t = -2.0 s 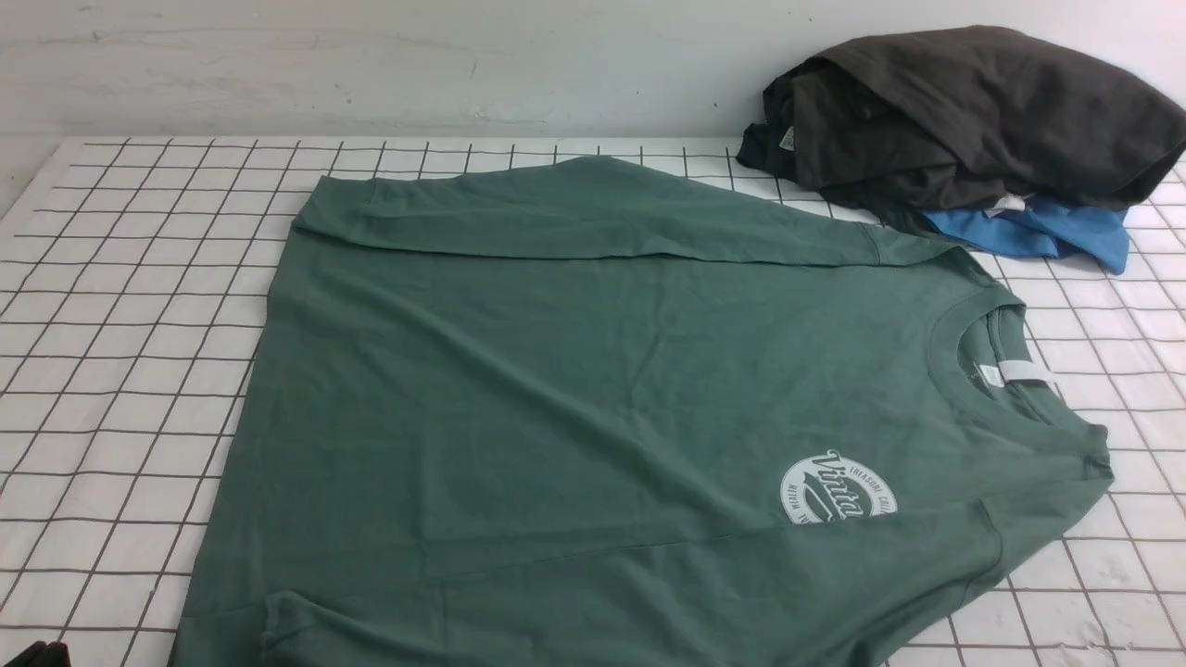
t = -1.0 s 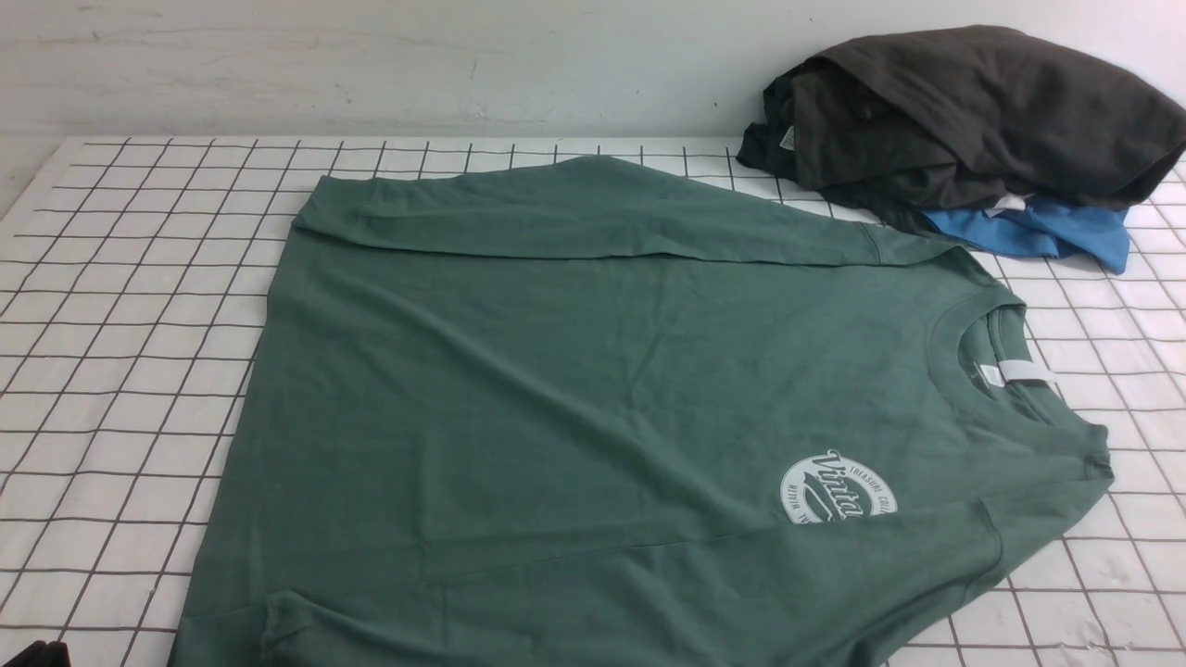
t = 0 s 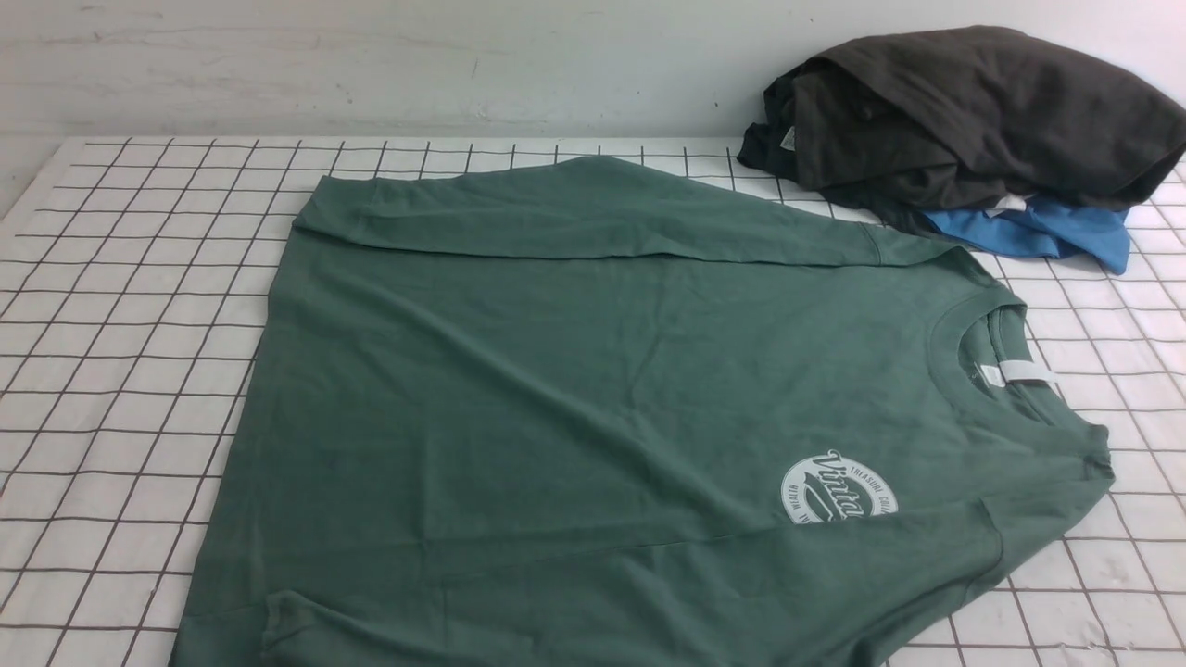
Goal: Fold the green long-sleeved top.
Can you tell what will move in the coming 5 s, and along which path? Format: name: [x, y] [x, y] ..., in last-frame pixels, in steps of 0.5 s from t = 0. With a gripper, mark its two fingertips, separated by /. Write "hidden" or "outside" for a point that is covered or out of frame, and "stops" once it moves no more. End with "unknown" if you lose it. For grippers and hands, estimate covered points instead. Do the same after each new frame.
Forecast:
robot's left gripper: outside [229, 521]/[232, 521] [222, 642]/[285, 640] [138, 649]/[178, 647] [174, 639]/[234, 633] [207, 598]/[210, 598] [230, 244]/[234, 244] [305, 248]/[324, 251] [307, 216]/[362, 212] [347, 213]/[379, 199] [345, 187]/[349, 186]
robot's right gripper: outside [1153, 529]/[1154, 529] [934, 567]/[934, 567] [922, 561]/[922, 561] [920, 559]/[920, 559] [919, 558]/[919, 558] [920, 547]/[920, 547] [920, 547]/[920, 547] [912, 569]/[913, 569] stops

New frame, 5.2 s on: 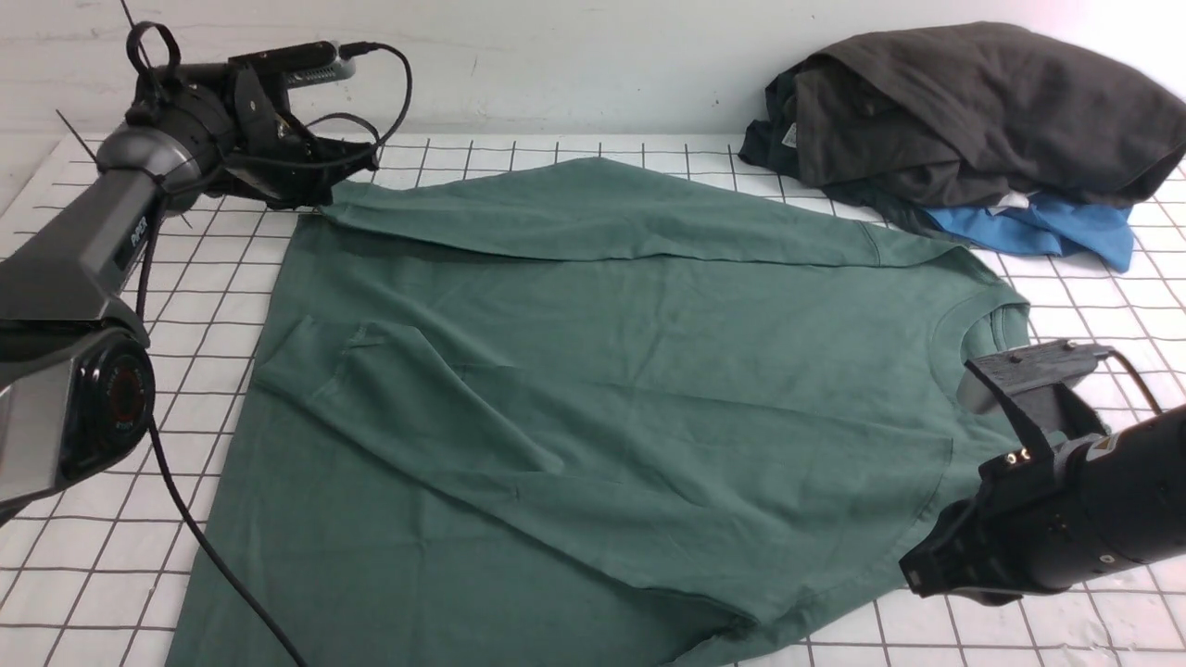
green long-sleeved top: [587, 421] [587, 430] [587, 436] [587, 437] [587, 437] [587, 437] [587, 437] [586, 437] [587, 435] [586, 423] [599, 334]
robot's left gripper: [339, 193]/[342, 193] [322, 236]/[326, 236] [277, 352]/[283, 354] [259, 350]/[316, 378] [220, 601]/outside outside outside [184, 644]/[185, 646] [153, 593]/[156, 595] [152, 596]/[154, 598] [179, 265]/[183, 267]
robot's right gripper: [912, 576]/[912, 575] [936, 578]/[937, 578] [931, 500]/[932, 499] [930, 526]/[930, 526] [921, 527]/[921, 527] [906, 531]/[907, 531] [903, 531]/[904, 530] [923, 502]/[923, 501] [1003, 554]/[1005, 498] [995, 550]/[994, 542] [1026, 317]/[1028, 315]

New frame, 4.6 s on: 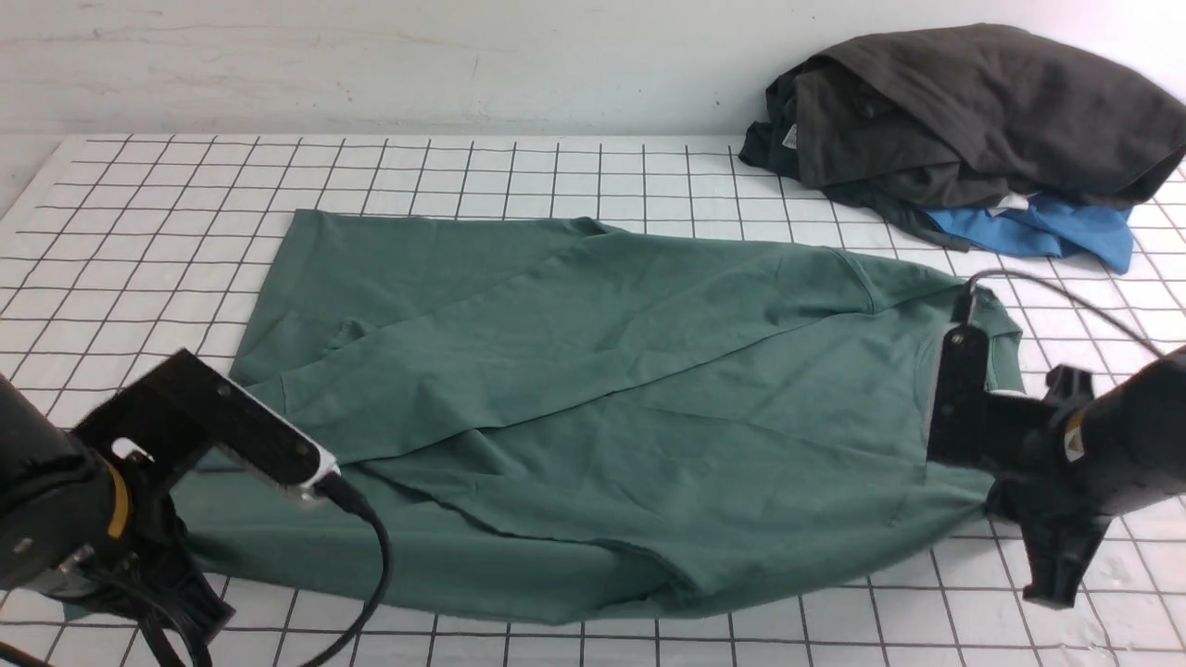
green long-sleeved top: [586, 417] [602, 313] [607, 311] [611, 308] [615, 306] [615, 306] [615, 306] [615, 306] [615, 306] [635, 298] [637, 292]
robot's left gripper: [143, 567]/[146, 569] [206, 191]/[210, 192] [296, 173]/[314, 178] [340, 194]/[390, 202] [511, 312]/[512, 312] [466, 276]/[466, 276] [308, 222]/[308, 222] [176, 196]/[176, 196] [52, 330]/[52, 330] [94, 381]/[94, 381] [154, 368]/[155, 368]
robot's right gripper: [1000, 519]/[1000, 516] [997, 273]/[999, 271] [899, 231]/[911, 221] [828, 194]/[846, 187] [673, 259]/[673, 259] [759, 202]/[759, 202] [980, 253]/[989, 252] [962, 327]/[1025, 327] [954, 329]/[994, 333] [1101, 214]/[1107, 214] [676, 124]/[680, 125]

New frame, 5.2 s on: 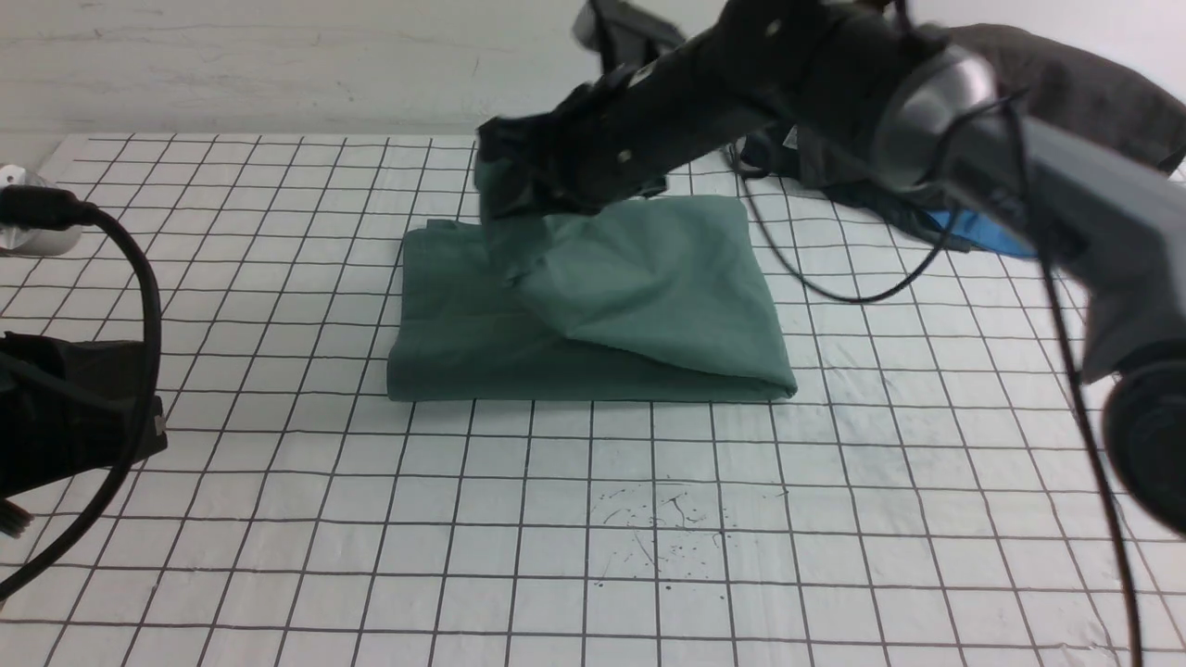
robot's left gripper: [155, 367]/[155, 367] [157, 369]/[157, 369] [158, 371]/[159, 371] [130, 356]/[130, 356] [55, 453]/[55, 453] [116, 454]/[116, 454] [137, 454]/[137, 454] [143, 453]/[143, 453] [143, 453]/[143, 453] [145, 456]/[146, 456] [144, 472]/[144, 472]
robot's right gripper: [497, 193]/[501, 194] [444, 224]/[474, 227] [463, 273]/[479, 271] [392, 301]/[392, 301] outside [1156, 225]/[1156, 225] outside [1180, 577]/[1180, 577] outside outside outside

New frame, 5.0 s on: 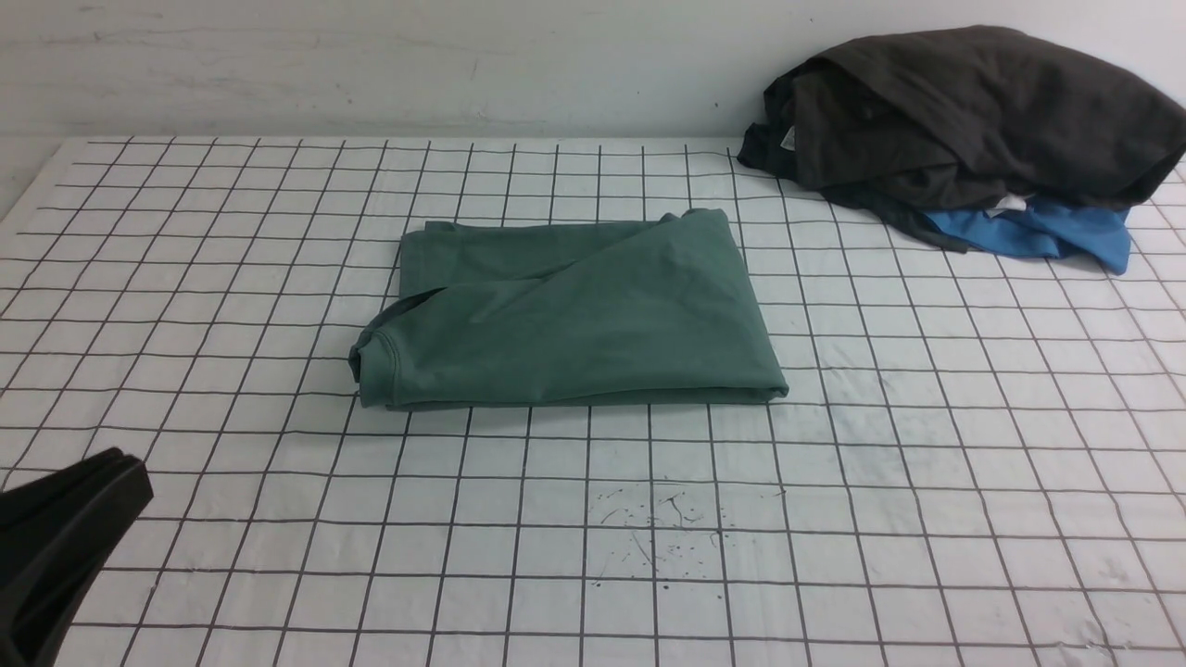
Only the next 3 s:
robot's left gripper: [144, 472]/[144, 472] [71, 552]/[71, 552] [43, 626]/[43, 626] outside stops

